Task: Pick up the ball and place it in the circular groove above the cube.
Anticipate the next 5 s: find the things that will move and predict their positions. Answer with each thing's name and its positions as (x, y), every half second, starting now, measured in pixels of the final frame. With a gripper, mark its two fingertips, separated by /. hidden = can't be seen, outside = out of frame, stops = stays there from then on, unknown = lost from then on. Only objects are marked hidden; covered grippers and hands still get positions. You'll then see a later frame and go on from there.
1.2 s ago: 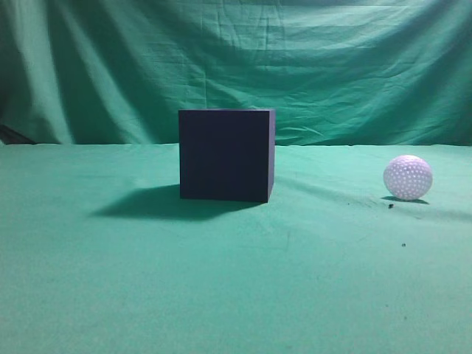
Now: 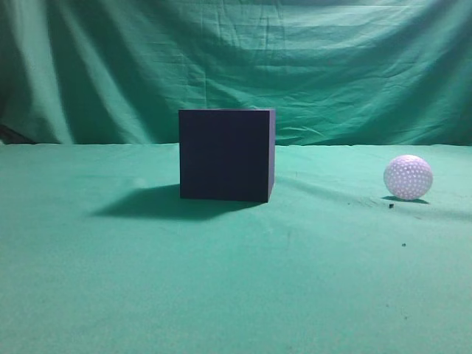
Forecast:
white dimpled ball: (408, 178) (408, 178) (408, 178) (408, 178) (407, 176) (404, 164) (379, 139) (233, 42) (227, 79) (229, 94) (232, 109)
robot's right gripper: outside outside outside outside (391, 154)/(433, 150) (374, 195)/(415, 189) (371, 151)/(396, 149) (212, 44)/(237, 51) (207, 89)/(231, 91) (197, 59)/(244, 66) outside

